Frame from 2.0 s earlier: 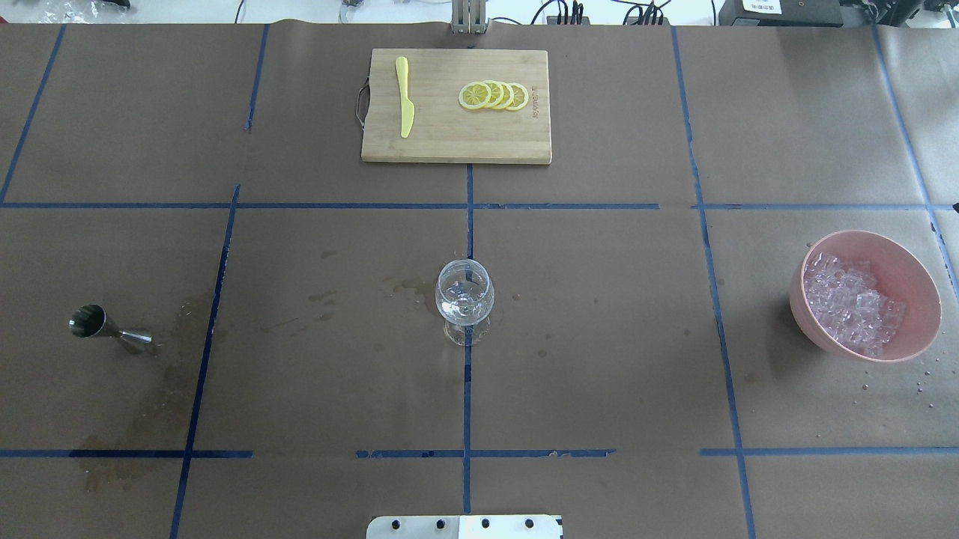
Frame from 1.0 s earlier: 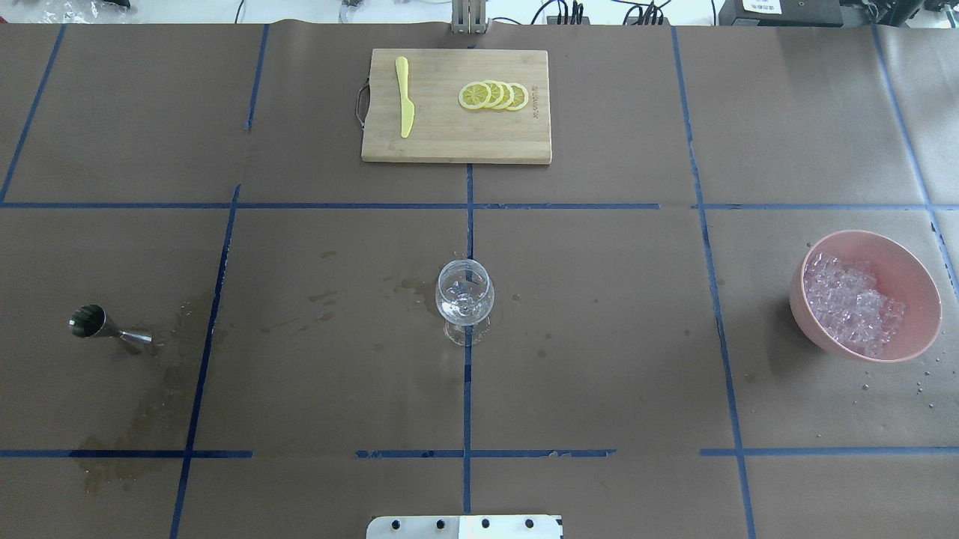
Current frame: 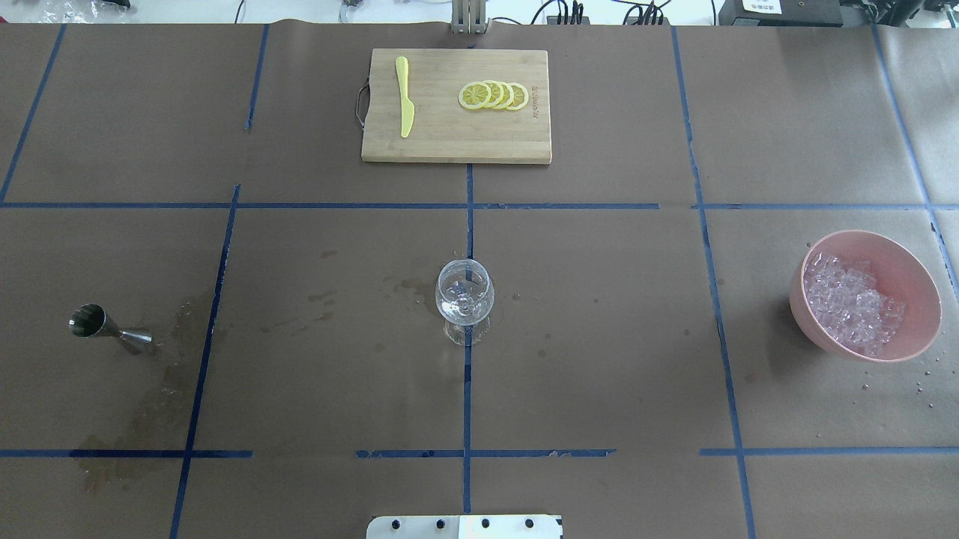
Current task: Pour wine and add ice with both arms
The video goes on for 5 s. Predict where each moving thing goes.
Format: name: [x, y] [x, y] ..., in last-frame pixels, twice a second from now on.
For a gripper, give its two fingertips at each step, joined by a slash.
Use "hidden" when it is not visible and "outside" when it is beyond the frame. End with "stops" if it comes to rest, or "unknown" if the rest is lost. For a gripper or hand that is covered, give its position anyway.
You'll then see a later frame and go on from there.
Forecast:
robot's left gripper: outside outside outside/[10, 336] outside/[38, 382] [50, 391]/[99, 403] [70, 359]/[125, 367] [65, 332]/[124, 338] [73, 322]/[130, 326] [95, 322]/[143, 325] [111, 318]/[131, 319] [106, 307]/[119, 308]
robot's right gripper: [955, 238]/outside [937, 235]/outside [934, 240]/outside [926, 245]/outside [922, 247]/outside stops

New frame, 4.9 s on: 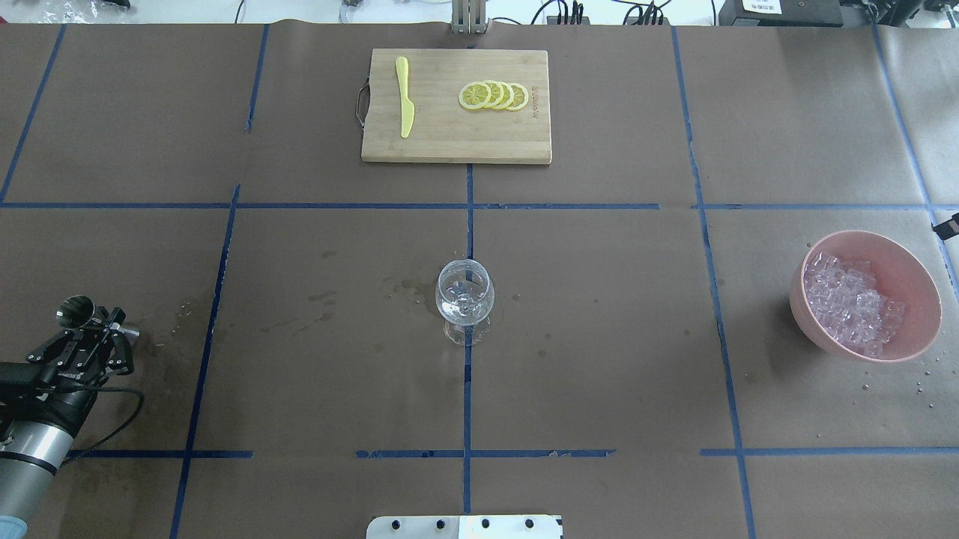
steel jigger: [96, 320] [160, 310] [223, 300] [291, 286] [355, 267] [393, 256] [411, 255] [417, 254] stops
robot's left gripper: [106, 310]/[119, 311] [121, 293]/[135, 296] [207, 285]/[221, 291] [306, 268]/[321, 275] [369, 243]/[382, 252] [383, 235]/[395, 246] [400, 238]/[408, 249] [412, 236]/[417, 249] [411, 231]/[412, 244] [415, 231]/[412, 243] [420, 231]/[415, 243]

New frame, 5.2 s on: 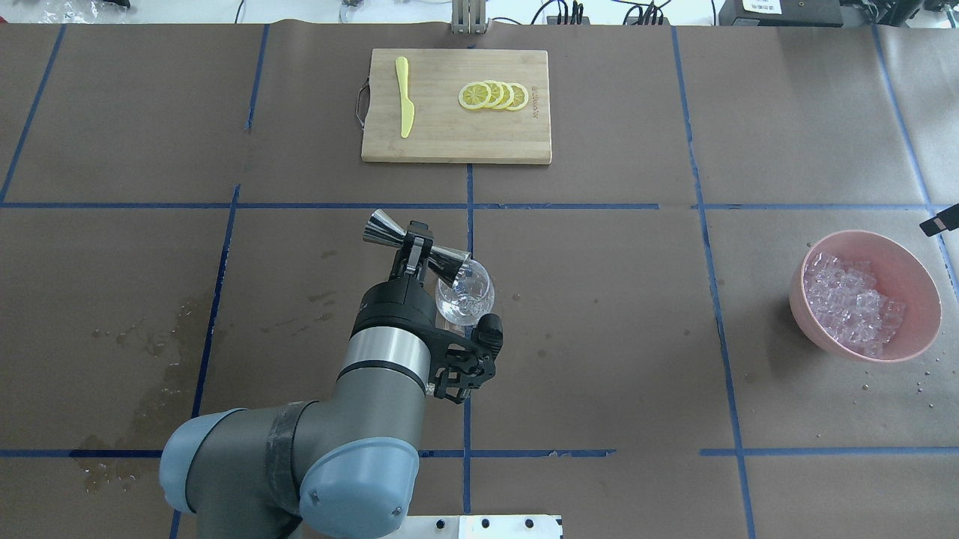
steel jigger: [420, 249] [383, 242] [289, 262] [210, 279] [133, 294] [136, 300] [144, 308] [146, 314] [150, 320] stops
robot's left gripper: [417, 229]/[413, 241] [377, 222]/[382, 235] [280, 246]/[293, 256] [169, 272]/[182, 279] [140, 285]/[153, 289] [151, 290]/[163, 293] [158, 301]/[169, 304] [160, 305]/[172, 308] [159, 306]/[176, 310] [150, 306]/[182, 316] [123, 325]/[172, 347]
robot's right gripper: [906, 240]/[942, 221] [903, 236]/[939, 217] [899, 236]/[935, 217] [897, 236]/[933, 217] [895, 236]/[931, 217] [893, 237]/[929, 218] [890, 238]/[926, 220] stops

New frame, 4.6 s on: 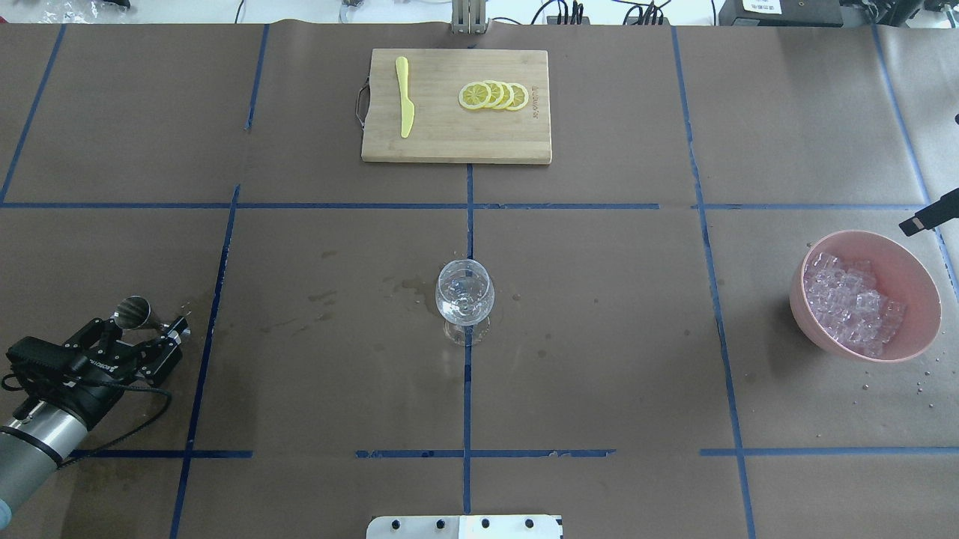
clear ice cube: [868, 301] [868, 301] [868, 301] [868, 301] [868, 301] [868, 301] [868, 301] [854, 283] [836, 257] [818, 232] [640, 212]
robot's left gripper: [143, 308]/[181, 321] [117, 336]/[165, 361] [58, 363]/[101, 396] outside/[27, 366] outside outside outside outside stops
robot's right gripper: [886, 240]/[922, 221] [884, 238]/[922, 221] [870, 225]/[913, 215] [852, 245]/[902, 242] [832, 296]/[884, 298] [820, 298]/[863, 299] [828, 301]/[856, 302] [839, 305]/[852, 306] [838, 282]/[851, 283] [768, 216]/[780, 219] [615, 199]/[627, 205]

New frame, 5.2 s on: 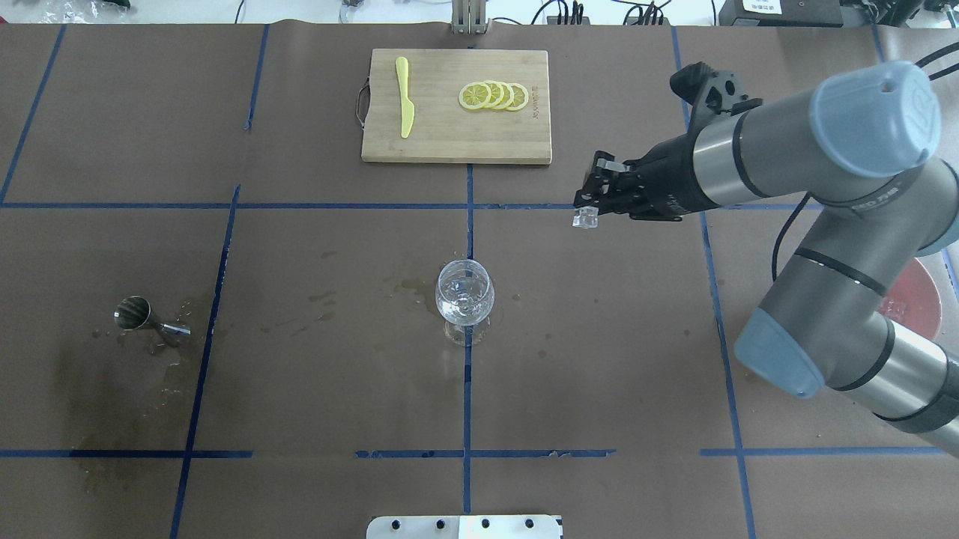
clear ice cube: [584, 217] [502, 250] [481, 264] [469, 286] [465, 296] stops
robot's right gripper: [566, 208]/[579, 215] [485, 238]/[499, 245] [461, 259]/[475, 266] [451, 267]/[472, 276] [474, 237]/[529, 265] [662, 203]/[714, 224] [831, 204]/[882, 201] [932, 210]/outside outside outside outside

